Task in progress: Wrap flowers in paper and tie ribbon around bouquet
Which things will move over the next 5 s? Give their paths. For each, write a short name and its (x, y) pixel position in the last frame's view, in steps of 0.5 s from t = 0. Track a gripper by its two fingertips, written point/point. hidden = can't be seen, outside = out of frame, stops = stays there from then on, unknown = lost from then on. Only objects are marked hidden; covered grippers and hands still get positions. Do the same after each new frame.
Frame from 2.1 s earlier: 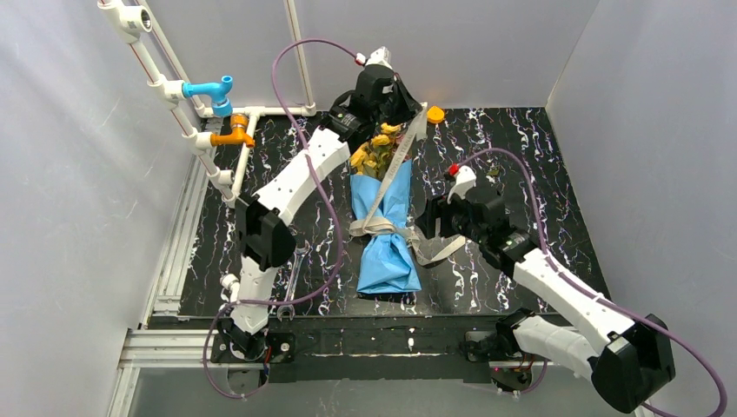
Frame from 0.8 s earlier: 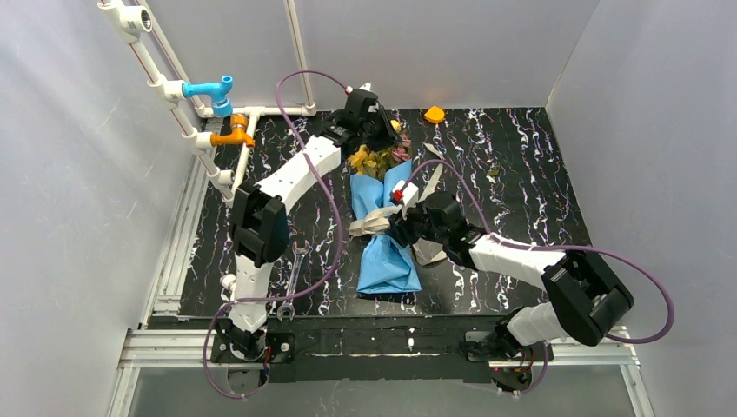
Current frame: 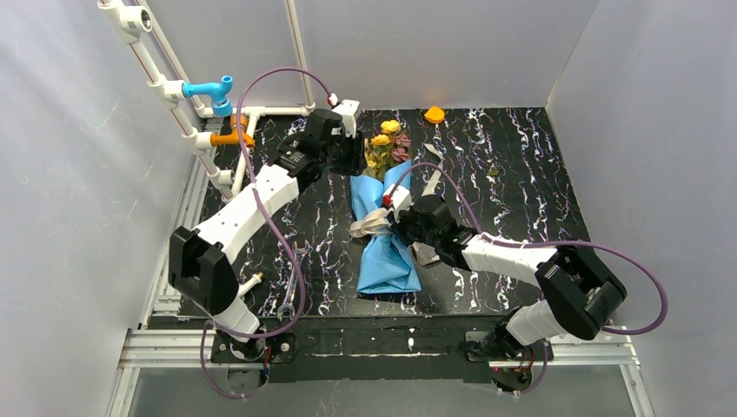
robot's left gripper: (355, 162)/(366, 164) (349, 196)/(358, 212) (375, 209)/(379, 232) (385, 209)/(387, 232) (387, 206)/(389, 225) (387, 208)/(389, 226) (387, 206)/(389, 229) (388, 213)/(389, 225) (387, 218)/(387, 225) (384, 227)/(384, 228) (389, 228)/(389, 230)

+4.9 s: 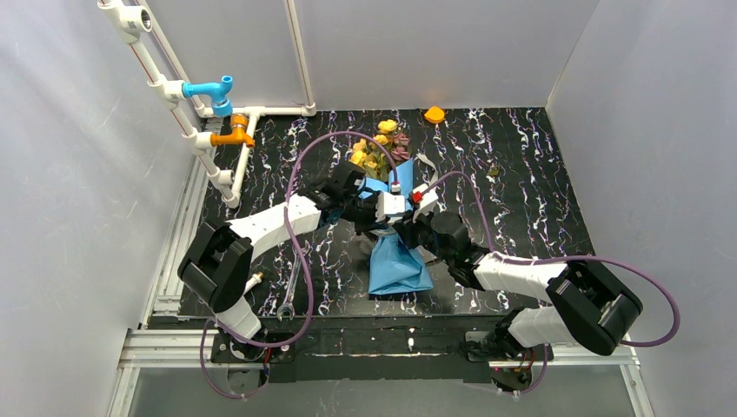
robot's right gripper: (394, 222)/(395, 221) (396, 224)/(402, 221) (401, 232)/(408, 227) (395, 244)/(399, 238) (392, 241)/(396, 235) (389, 241)/(394, 234) (386, 235)/(391, 227) (386, 233)/(391, 224) (385, 232)/(390, 223) (382, 231)/(388, 222) (384, 227)/(384, 227)

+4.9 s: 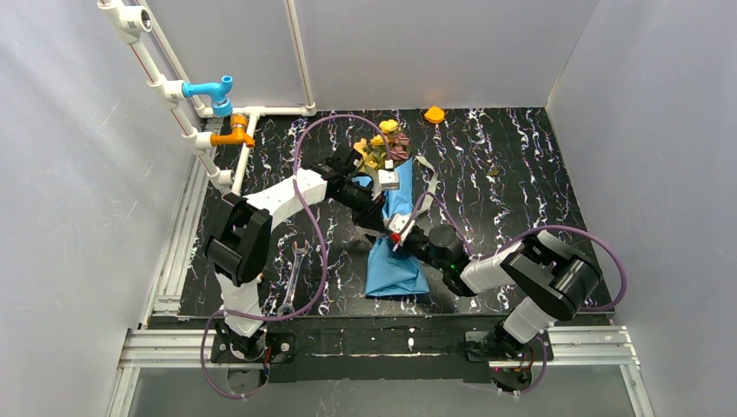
flower bouquet in blue paper: (388, 214) (388, 214) (388, 214) (388, 214) (388, 214) (387, 217) (386, 220) (385, 223) (385, 227) stops
beige ribbon: (404, 220) (404, 220) (404, 220) (403, 220) (403, 220) (400, 224) (397, 227) (395, 231) (397, 238) (399, 244) (400, 247)
robot's left gripper: (385, 229)/(386, 231) (375, 211)/(384, 231) (340, 202)/(361, 227) (344, 216)/(356, 246) (358, 221)/(366, 245) (366, 230)/(366, 231) (362, 223)/(363, 224) (354, 221)/(354, 222) (354, 222)/(355, 223) (343, 215)/(343, 216) (339, 212)/(340, 213)
robot's right gripper: (384, 227)/(384, 227) (385, 228)/(385, 228) (384, 227)/(384, 227) (383, 227)/(383, 227) (383, 227)/(383, 227) (383, 226)/(383, 226) (385, 235)/(385, 235) (385, 252)/(385, 252) (378, 252)/(378, 252) (389, 264)/(389, 264) (405, 266)/(405, 266)

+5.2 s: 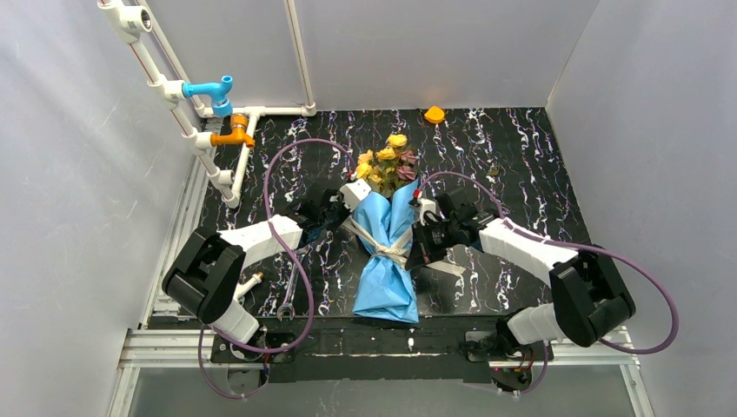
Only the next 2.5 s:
flower bouquet in blue paper: (386, 233) (397, 224) (397, 216) (395, 213) (387, 216) (383, 218)
beige ribbon: (400, 247) (406, 238) (405, 231) (403, 229) (392, 233) (387, 234)
robot's left gripper: (339, 213)/(340, 213) (333, 217)/(334, 218) (328, 213)/(329, 214) (323, 212)/(325, 213) (290, 192)/(321, 209) (272, 214)/(307, 222)
robot's right gripper: (406, 266)/(406, 266) (429, 249)/(429, 249) (443, 239)/(443, 239) (443, 237)/(443, 237) (442, 201)/(473, 202) (449, 193)/(478, 200)

